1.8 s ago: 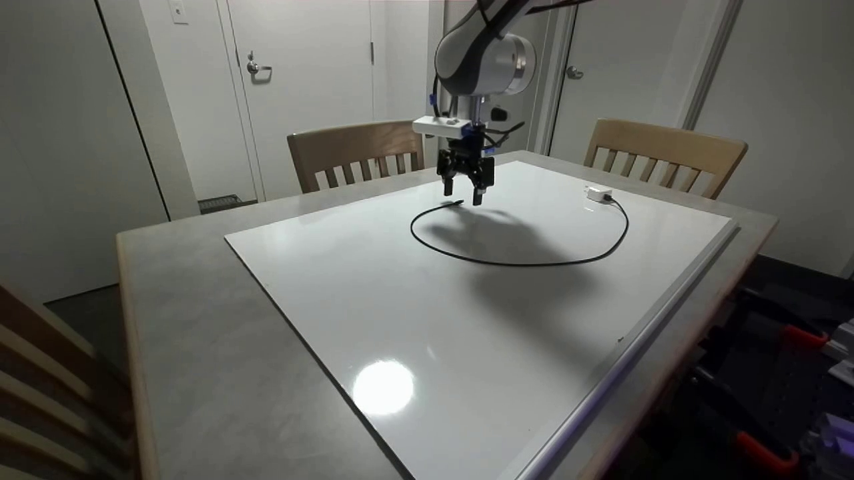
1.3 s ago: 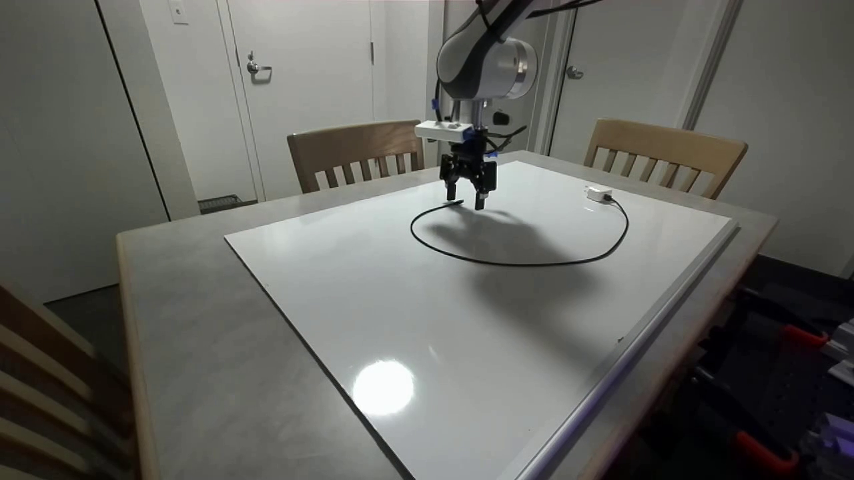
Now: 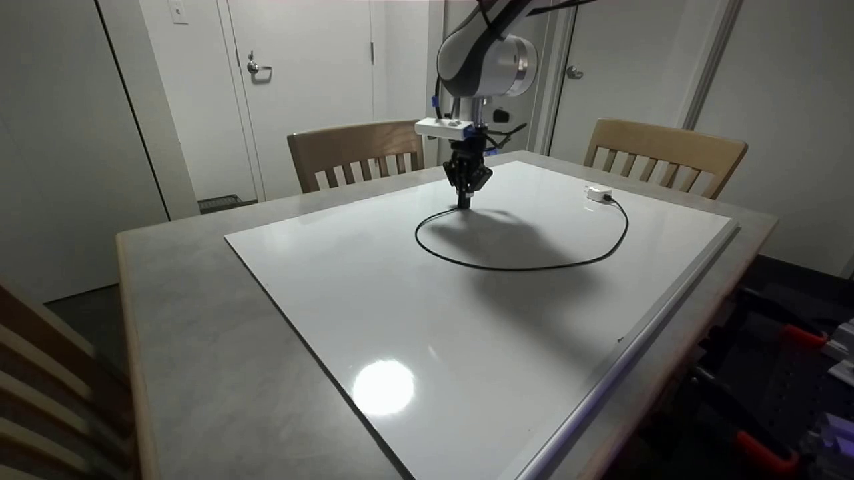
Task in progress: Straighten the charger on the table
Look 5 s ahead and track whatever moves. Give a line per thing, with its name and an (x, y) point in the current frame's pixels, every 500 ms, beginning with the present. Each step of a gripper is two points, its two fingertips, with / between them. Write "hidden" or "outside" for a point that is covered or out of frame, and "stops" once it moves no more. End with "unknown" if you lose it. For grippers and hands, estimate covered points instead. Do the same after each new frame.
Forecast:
black charger cable: (526, 243) (524, 243) (521, 243) (518, 245) (518, 245) (517, 244) (516, 245) (514, 246) (511, 247) stops
gripper: (465, 208)/(464, 207) (454, 197)/(452, 197) (421, 205)/(419, 204) (418, 206)/(415, 205) (418, 206)/(415, 205) (415, 200)/(413, 200) (413, 192)/(410, 192) (403, 197)/(400, 197) (389, 191)/(386, 192) (377, 193)/(374, 193) (371, 194)/(368, 195)

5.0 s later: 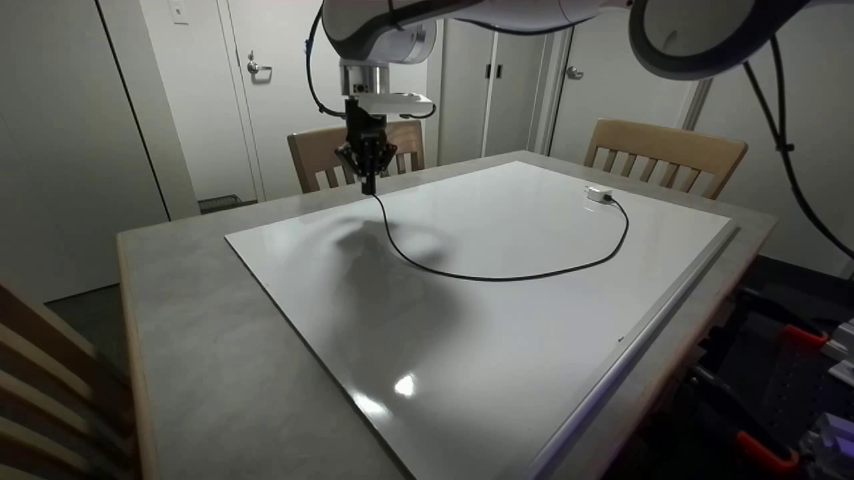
black charger cable: (506, 249) (501, 251) (498, 253) (496, 252) (492, 251) (487, 247) (482, 243) (475, 240) (471, 240) (462, 242) (451, 244)
gripper: (371, 194)/(368, 195) (361, 196)/(359, 197) (350, 201)/(348, 201) (349, 199)/(347, 200) (340, 198)/(338, 199) (337, 193)/(335, 195) (322, 188)/(320, 189) (295, 191)/(293, 193) (292, 193)/(291, 194) (266, 203)/(265, 205) (256, 223)/(256, 224)

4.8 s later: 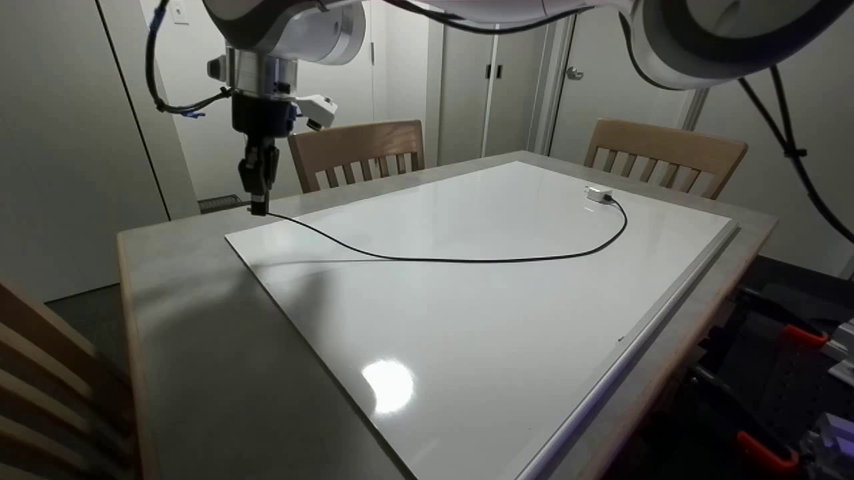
black charger cable: (455, 243) (445, 247) (435, 248) (430, 250) (425, 253) (420, 255) (419, 258) (417, 259) (413, 261) (408, 265) (407, 267)
gripper: (261, 213)/(260, 215) (245, 231)/(245, 232) (226, 238)/(227, 240) (227, 239)/(228, 240) (209, 256)/(211, 257) (207, 277)/(210, 278) (207, 292)/(210, 293) (205, 297)/(208, 298) (195, 303)/(198, 304) (181, 304)/(202, 309) (173, 275)/(216, 287)

